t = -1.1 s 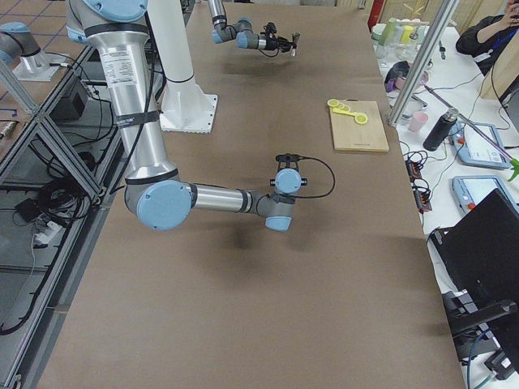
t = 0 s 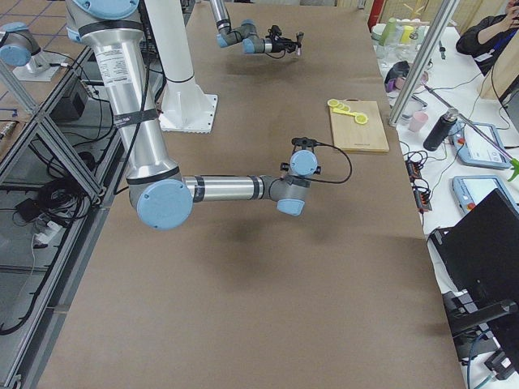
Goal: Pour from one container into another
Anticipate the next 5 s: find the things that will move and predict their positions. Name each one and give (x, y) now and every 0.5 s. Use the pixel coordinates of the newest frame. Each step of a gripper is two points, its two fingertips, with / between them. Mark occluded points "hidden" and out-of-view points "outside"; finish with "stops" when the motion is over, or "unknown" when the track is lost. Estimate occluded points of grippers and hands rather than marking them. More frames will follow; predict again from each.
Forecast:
robot's left gripper: (299, 40)/(300, 41) (300, 41)/(302, 43) (300, 42)/(301, 43) (300, 42)/(301, 44) (298, 42)/(302, 45) (295, 40)/(301, 47) (290, 37)/(295, 44) (286, 32)/(290, 39) (287, 34)/(290, 43) (298, 37)/(298, 49) (316, 28)/(314, 38)
robot's right gripper: (289, 167)/(311, 170) (302, 166)/(324, 171) (327, 174)/(348, 185) (337, 186)/(356, 203) (334, 198)/(349, 219) (309, 216)/(318, 241) (284, 242)/(289, 269) (281, 245)/(286, 272) (279, 250)/(282, 278) (278, 254)/(280, 281) (289, 246)/(287, 273)

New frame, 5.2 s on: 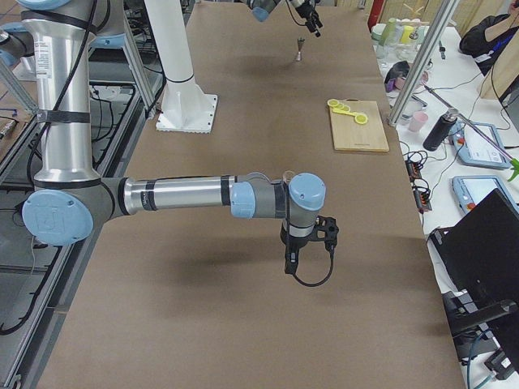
robot's left gripper: (319, 23)/(317, 32) (318, 7)/(319, 15) outside/(308, 5) outside outside outside/(279, 1) outside outside outside stops
robot's right gripper: (290, 243)/(289, 270) (277, 250)/(278, 277) stops

